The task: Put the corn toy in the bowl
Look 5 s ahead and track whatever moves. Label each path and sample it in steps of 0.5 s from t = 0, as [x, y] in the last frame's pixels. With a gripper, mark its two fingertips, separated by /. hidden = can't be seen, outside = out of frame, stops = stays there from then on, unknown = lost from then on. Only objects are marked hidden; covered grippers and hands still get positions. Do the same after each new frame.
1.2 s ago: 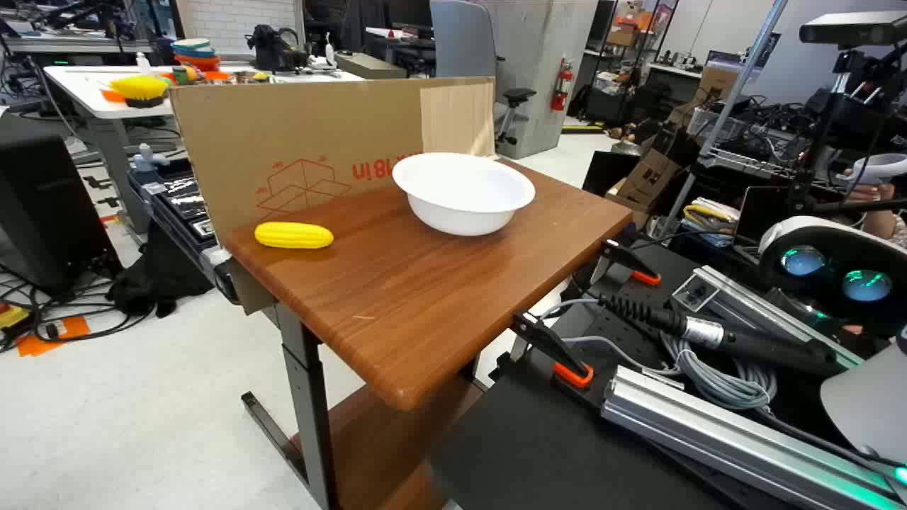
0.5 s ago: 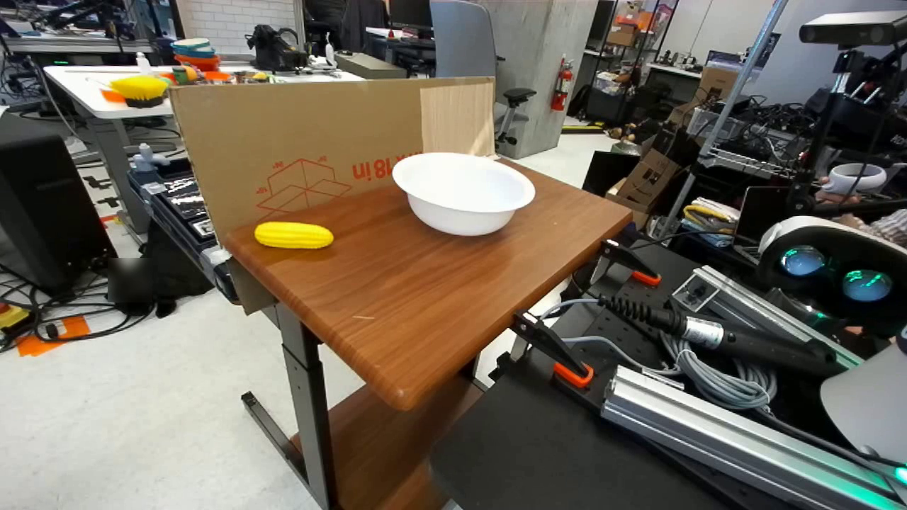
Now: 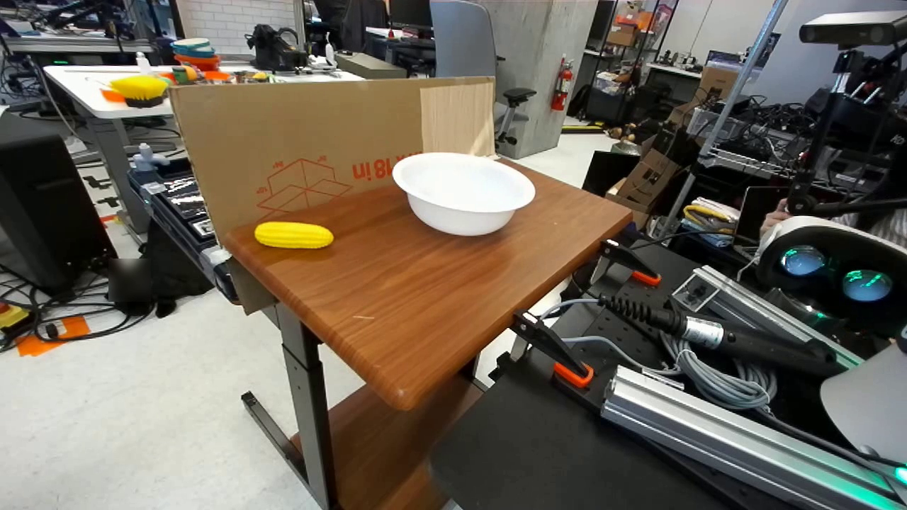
yellow corn toy: [293, 235] [293, 235] [293, 235] [293, 235] [293, 235] [293, 235] [293, 235] [293, 235] [293, 235] [278, 208] [245, 149]
gripper: outside outside [370, 46]/[336, 50] [342, 82]/[311, 90] [341, 114]/[314, 127] [357, 173]/[338, 195] [327, 193]/[309, 221] [323, 202]/[303, 233] [328, 214]/[310, 243] [325, 230]/[319, 242] [297, 199]/[290, 210]

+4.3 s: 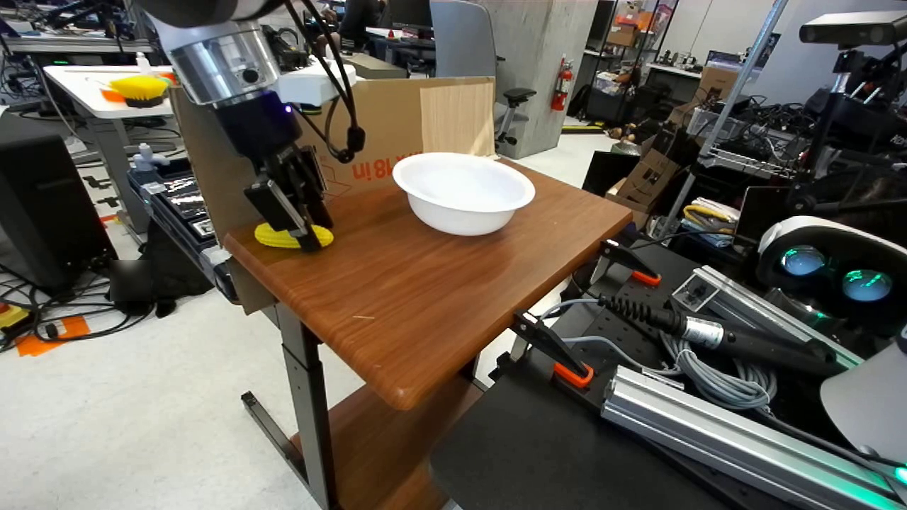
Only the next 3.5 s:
yellow corn toy: [293, 235] [260, 177] [227, 118] [294, 22] [421, 51] [445, 132] [452, 163] [459, 191]
gripper: [329, 225]/[317, 246] [317, 224]/[310, 234] [273, 139]/[264, 148] [340, 39]/[328, 45] [452, 65]/[441, 71] [473, 142]/[461, 150] [492, 182]/[479, 191] [495, 167]/[461, 189]

